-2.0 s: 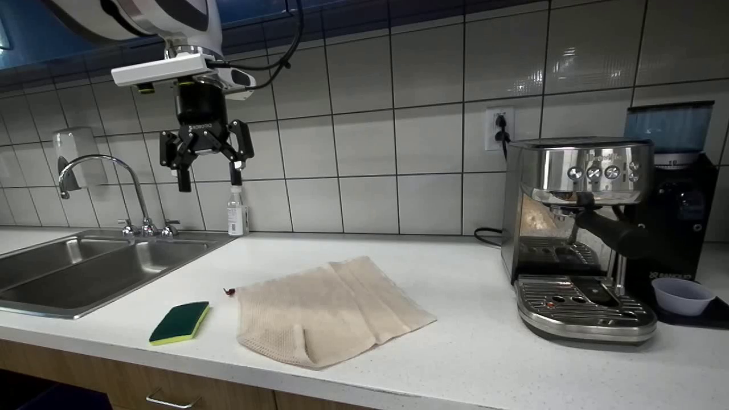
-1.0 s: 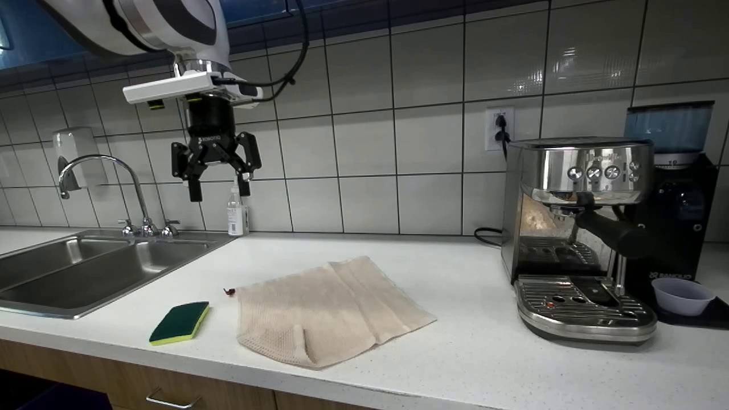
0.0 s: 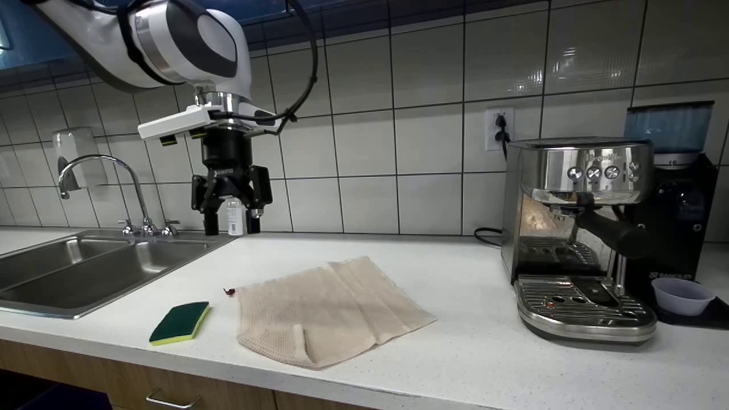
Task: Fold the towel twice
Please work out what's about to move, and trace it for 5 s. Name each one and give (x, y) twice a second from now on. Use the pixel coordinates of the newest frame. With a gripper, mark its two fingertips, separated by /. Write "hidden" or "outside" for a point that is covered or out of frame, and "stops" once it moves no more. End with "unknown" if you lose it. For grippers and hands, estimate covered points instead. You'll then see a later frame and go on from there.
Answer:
gripper: (252, 234)/(213, 236) (253, 260)/(218, 258) (261, 282)/(228, 277) (269, 303)/(238, 295) (271, 321)/(243, 311) (275, 335)/(251, 323) (278, 341)/(257, 328) (280, 346)/(260, 332) (280, 349)/(263, 337) (274, 350)/(269, 346) (274, 347)/(274, 346)

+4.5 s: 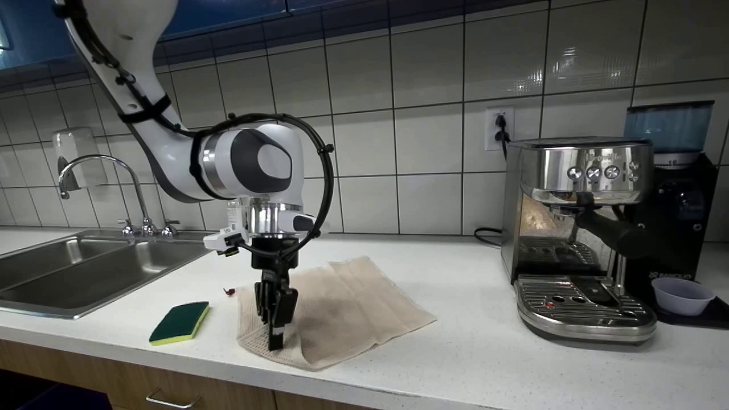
beige cloth towel: (327, 313) (327, 312) (328, 311) (328, 310) (329, 307) (329, 303) (329, 300) (329, 296) (330, 291) (330, 287) (331, 284)
gripper: (274, 350)/(268, 345) (274, 347)/(274, 347) (280, 339)/(279, 339) (286, 325)/(286, 325) (294, 307)/(294, 307) (302, 290)/(302, 290) (307, 276)/(307, 276) (314, 266)/(314, 266) (319, 257)/(319, 257) (324, 250)/(323, 250) (328, 246)/(328, 246)

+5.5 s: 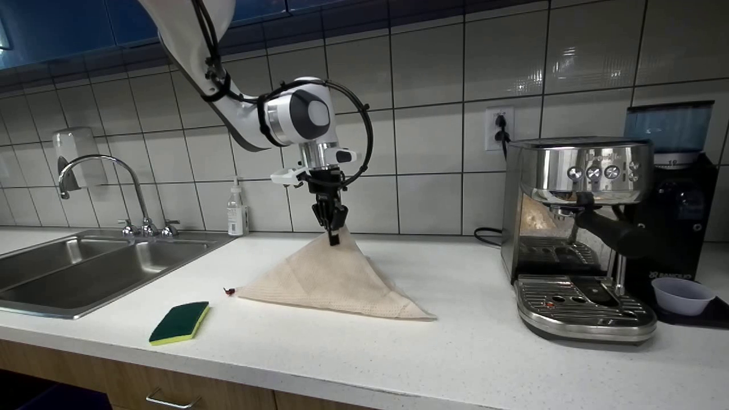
gripper: (334, 246)/(334, 246) (337, 244)/(337, 243) (336, 242)/(336, 241) (337, 243)/(337, 243) (338, 246)/(338, 246) (344, 244)/(333, 242) (350, 243)/(332, 239) (360, 253)/(343, 248) (369, 266)/(353, 259) (381, 278)/(365, 269) (390, 286)/(375, 276)

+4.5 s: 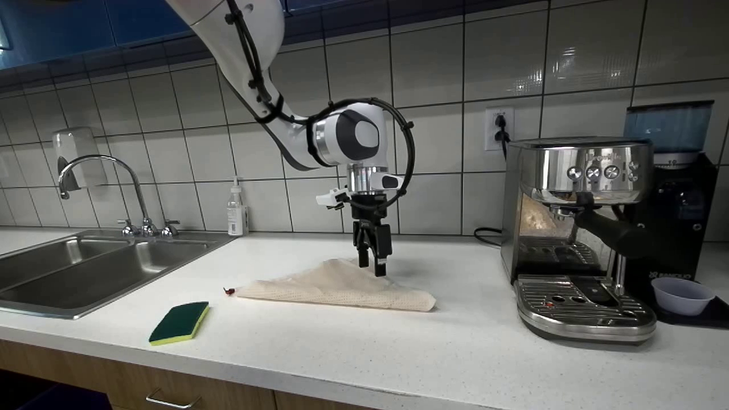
gripper: (380, 277)/(364, 269) (389, 285)/(374, 276) (402, 291)/(387, 280) (414, 299)/(398, 286) (422, 307)/(408, 292) (425, 305)/(412, 289) (425, 307)/(413, 292) (424, 308)/(413, 295) (420, 309)/(416, 304) (421, 308)/(420, 307) (419, 299)/(419, 298)

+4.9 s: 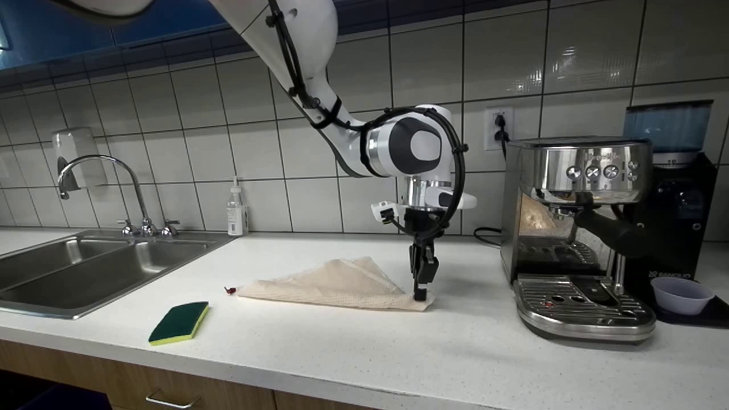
beige cloth towel: (336, 286) (333, 284) (327, 284) (321, 283) (315, 282) (309, 282) (305, 281) (303, 279) (300, 276) stops
gripper: (420, 302)/(419, 301) (410, 283)/(410, 283) (381, 270)/(381, 269) (354, 260)/(353, 260) (332, 256)/(331, 255) (311, 254)/(311, 253) (301, 251)/(301, 250) (291, 245)/(290, 244) (284, 242)/(283, 242) (281, 237)/(280, 237) (276, 234)/(275, 233)

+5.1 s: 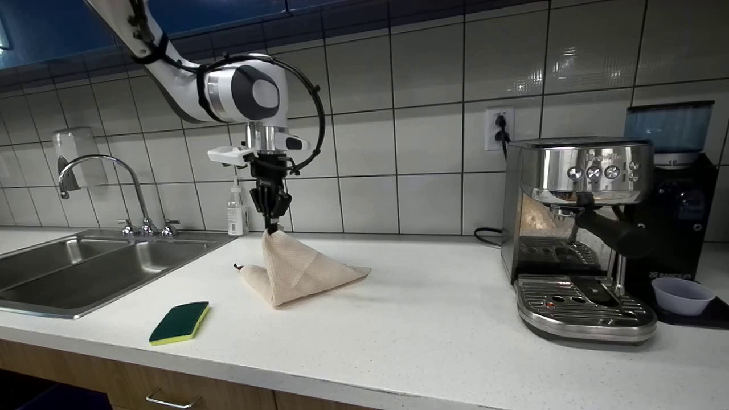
gripper: (272, 234)/(271, 234) (259, 236)/(258, 235) (254, 241)/(252, 240) (243, 242)/(242, 241) (244, 246)/(243, 245) (247, 249)/(246, 249) (255, 251)/(240, 247) (260, 248)/(236, 241) (262, 244)/(238, 238) (258, 243)/(233, 236) (255, 246)/(227, 240)

